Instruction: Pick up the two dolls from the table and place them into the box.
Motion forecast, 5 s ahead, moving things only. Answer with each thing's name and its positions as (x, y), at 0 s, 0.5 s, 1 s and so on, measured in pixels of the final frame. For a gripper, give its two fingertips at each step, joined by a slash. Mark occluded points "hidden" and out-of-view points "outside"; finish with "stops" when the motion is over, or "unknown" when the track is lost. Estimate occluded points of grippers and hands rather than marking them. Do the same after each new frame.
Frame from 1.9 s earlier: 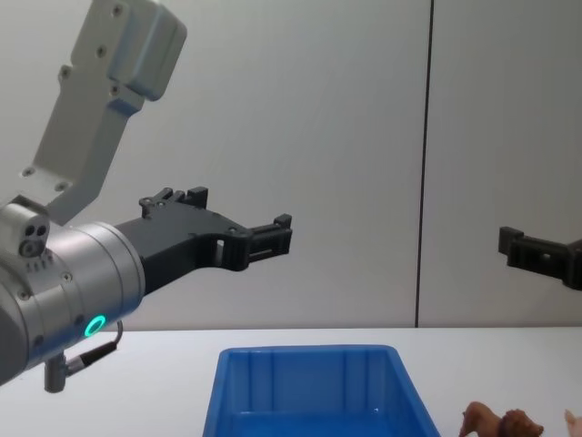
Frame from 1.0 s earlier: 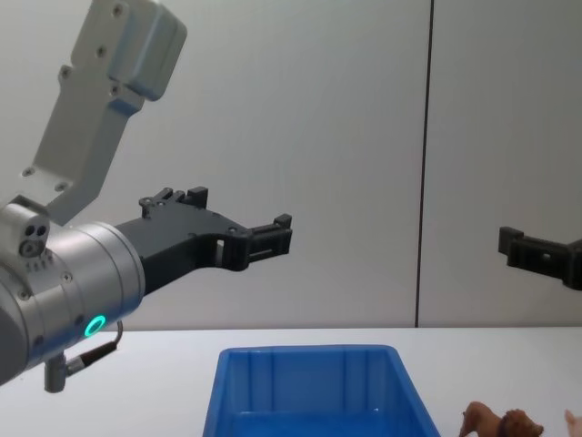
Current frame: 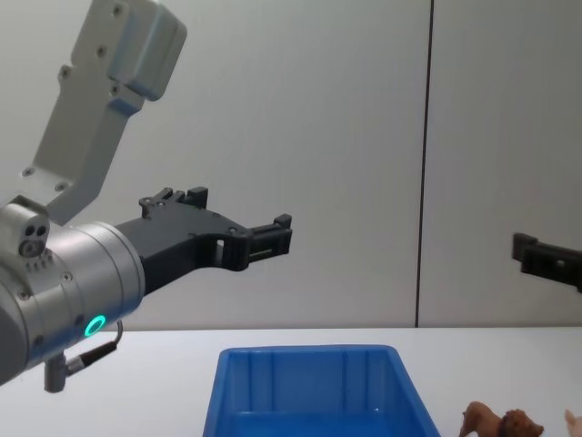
pink toy pig: (577, 428) (577, 428) (577, 428) (577, 428) (577, 428) (577, 426) (575, 403) (557, 346) (490, 294) (387, 364) hidden
right gripper: (518, 248)/(580, 220) (578, 295)/(580, 268) outside outside outside outside outside (540, 368)/(569, 353) (468, 316)/(504, 302) (362, 317)/(404, 304) (243, 344)/(308, 328)

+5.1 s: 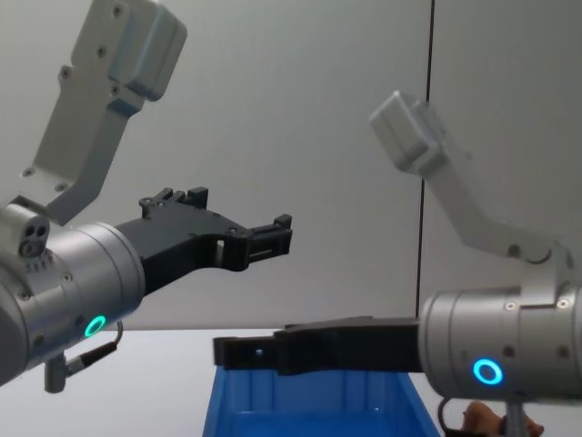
brown toy lion: (500, 426) (500, 426) (500, 426) (500, 426) (500, 426) (500, 426) (496, 426) (490, 427) (483, 426) (475, 424) (469, 386)
right gripper: (219, 351)/(290, 334) (256, 339)/(331, 321) (398, 334)/(470, 315) outside outside outside outside outside (457, 435)/(507, 424) (455, 435)/(496, 420) (451, 395)/(487, 379)

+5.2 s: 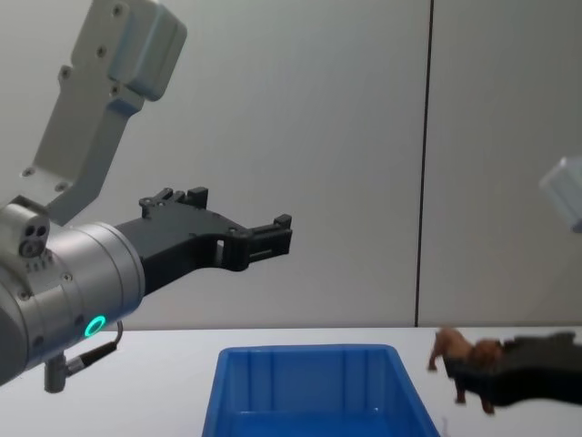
brown toy lion: (467, 361) (417, 284) (362, 281) (329, 395) hidden hidden hidden hidden hidden hidden hidden
left gripper: (200, 198)/(286, 229) (200, 198)/(286, 229) (200, 198)/(286, 229) (200, 198)/(286, 229) (201, 198)/(286, 228) (202, 196)/(287, 227) (197, 203)/(280, 235) (159, 240)/(241, 273) (120, 302)/(201, 327) (94, 369)/(172, 382) (67, 435)/(142, 435)
right gripper: (449, 367)/(484, 352) (400, 292)/(436, 274) (347, 288)/(383, 268) (304, 343)/(345, 319) (284, 376)/(341, 344) (349, 336)/(409, 307) (454, 291)/(518, 268) outside outside outside outside

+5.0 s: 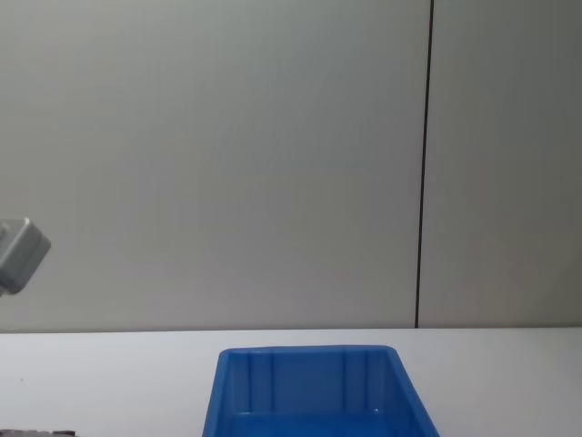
round blue toy: hidden hidden hidden hidden hidden (109, 434) (105, 368) (132, 277) (189, 246) (258, 284) (302, 351)
left gripper: (67, 435)/(142, 435) outside outside outside outside (109, 427)/(149, 435) (106, 351)/(143, 359) (135, 258)/(166, 263) (195, 227)/(219, 230) (267, 265)/(284, 267) (291, 289)/(322, 294)

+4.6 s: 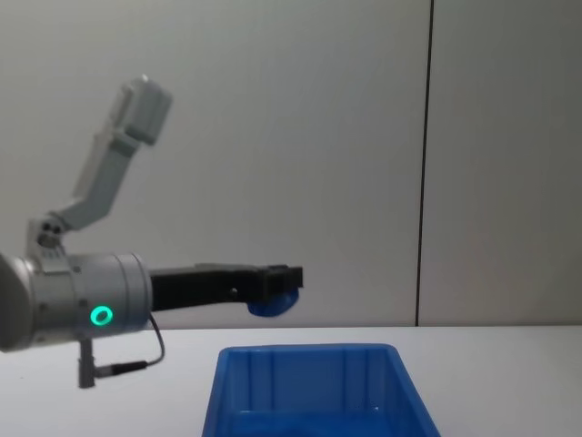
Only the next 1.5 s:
round blue toy: (272, 294) (310, 365) (344, 411) (360, 417)
left gripper: (282, 276)/(297, 278) (294, 293)/(328, 298) (300, 304)/(350, 311) (299, 306)/(355, 314)

